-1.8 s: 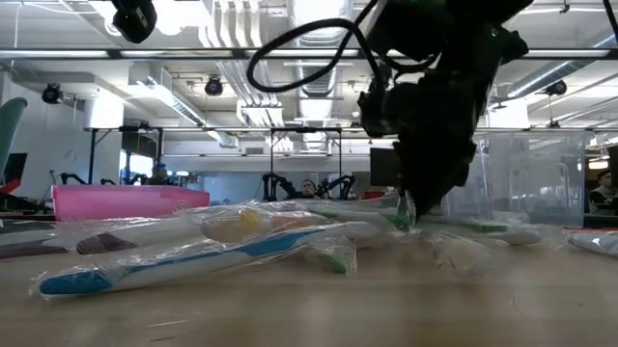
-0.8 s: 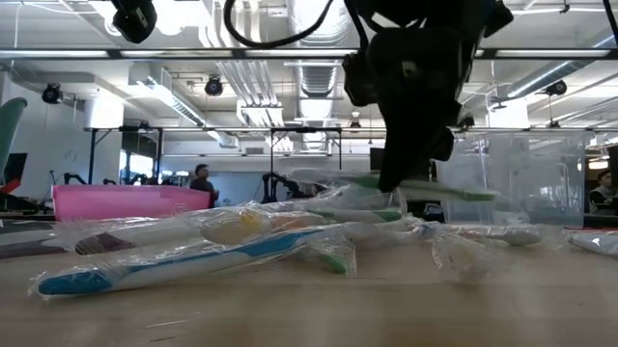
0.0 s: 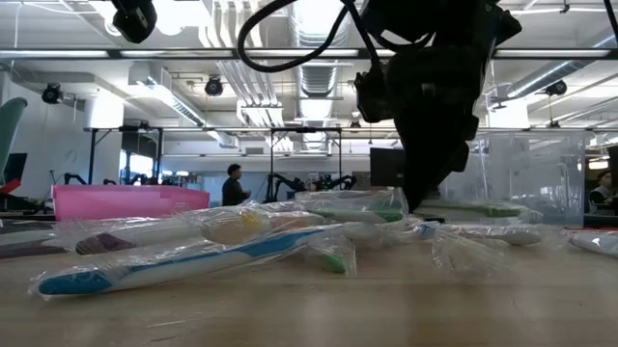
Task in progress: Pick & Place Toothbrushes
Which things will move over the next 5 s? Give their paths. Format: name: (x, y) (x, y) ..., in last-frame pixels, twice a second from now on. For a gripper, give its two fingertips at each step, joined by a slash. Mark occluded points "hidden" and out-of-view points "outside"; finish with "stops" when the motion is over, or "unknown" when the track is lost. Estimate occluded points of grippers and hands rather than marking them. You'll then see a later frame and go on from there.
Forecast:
wrapped green and white toothbrush: (415, 204) (423, 214) (424, 215) (425, 216) (426, 217) (425, 189) (421, 115) (467, 45) (502, 3) hidden hidden
robot's right gripper: (406, 207)/(407, 208) (409, 203)/(410, 206) (410, 202)/(410, 203) (431, 205)/(433, 212) (450, 218)/(451, 223) (453, 236)/(453, 238) (429, 136)/(429, 138) outside outside outside outside

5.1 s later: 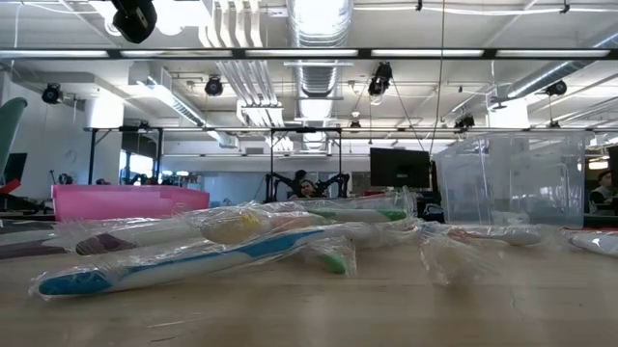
robot's right gripper: outside outside outside outside outside (551, 80)/(554, 81) (452, 70)/(453, 70) (428, 68)/(428, 68) (480, 72)/(480, 73) (488, 69)/(488, 69) (487, 71)/(487, 71)

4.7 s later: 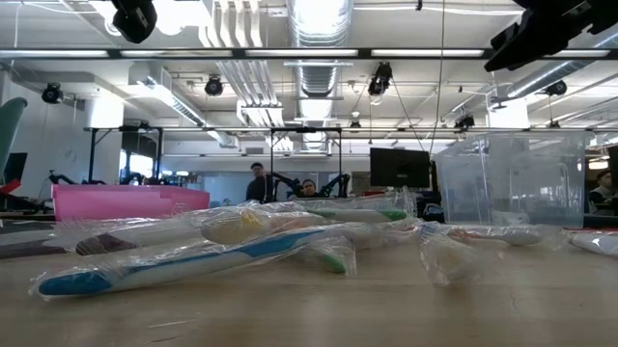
robot's left gripper: outside outside outside outside outside outside (248, 28)/(251, 20) (233, 96)/(241, 95) (229, 149)/(229, 152) (238, 177)/(226, 178) (240, 192)/(227, 193)

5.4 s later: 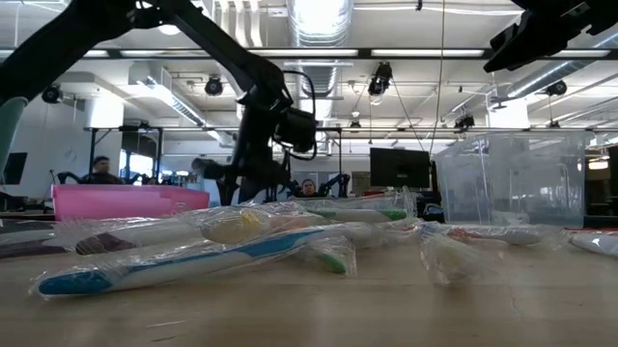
wrapped pink and white toothbrush: hidden hidden (257, 175) (239, 109) (204, 87) (186, 126) (163, 154) (152, 179) (152, 192) hidden hidden
robot's left gripper: (236, 210)/(223, 210) (240, 220)/(231, 220) (246, 181)/(246, 181) (236, 92)/(236, 92) (192, 84)/(192, 84) (183, 122)/(183, 122) (161, 144)/(161, 144) (139, 174)/(139, 174) (142, 188)/(142, 188) (149, 186)/(153, 186) (139, 176)/(150, 177)

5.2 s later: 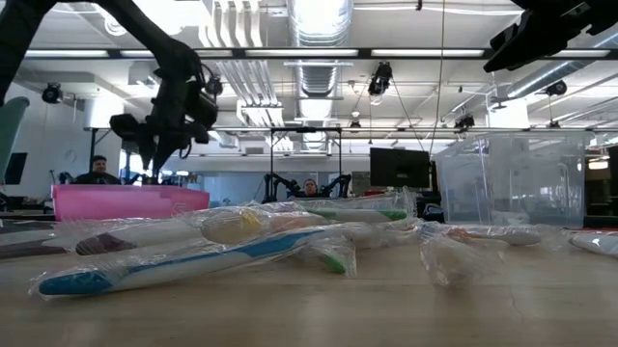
wrapped yellow and white toothbrush: (245, 225) (245, 225) (245, 225) (245, 225) (245, 225) (245, 225) (245, 225) (245, 225) (245, 225) (246, 224) (258, 223)
robot's left gripper: (143, 164)/(153, 165) (190, 137)/(199, 135) (235, 111)/(240, 107) (239, 111)/(240, 107) (221, 171)/(213, 170) (242, 176)/(240, 176) (247, 174)/(249, 172) (264, 165)/(256, 165) (314, 126)/(303, 127) (333, 164)/(321, 165) (322, 210)/(307, 212)

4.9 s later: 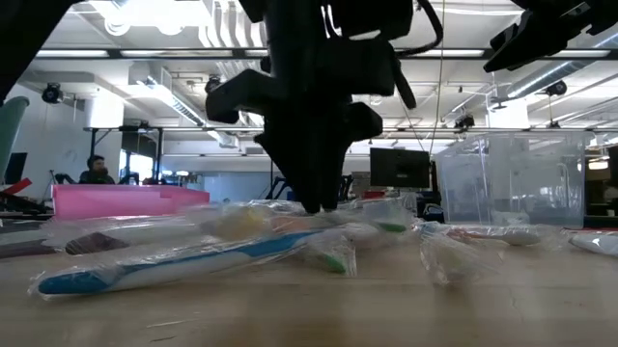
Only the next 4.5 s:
wrapped green and white toothbrush: (334, 221) (324, 227) (326, 226) (333, 195) (328, 163) (278, 132) (220, 91) (155, 37) (102, 6) hidden
wrapped yellow and white toothbrush: (250, 224) (290, 222) (306, 223) (306, 230) (305, 236) stops
robot's left gripper: (323, 206)/(309, 208) (316, 215)/(304, 218) (312, 216)/(311, 216) (325, 180)/(324, 180) (321, 151)/(321, 151) (271, 130)/(271, 130) (214, 87)/(214, 87) (146, 26)/(146, 26) outside outside

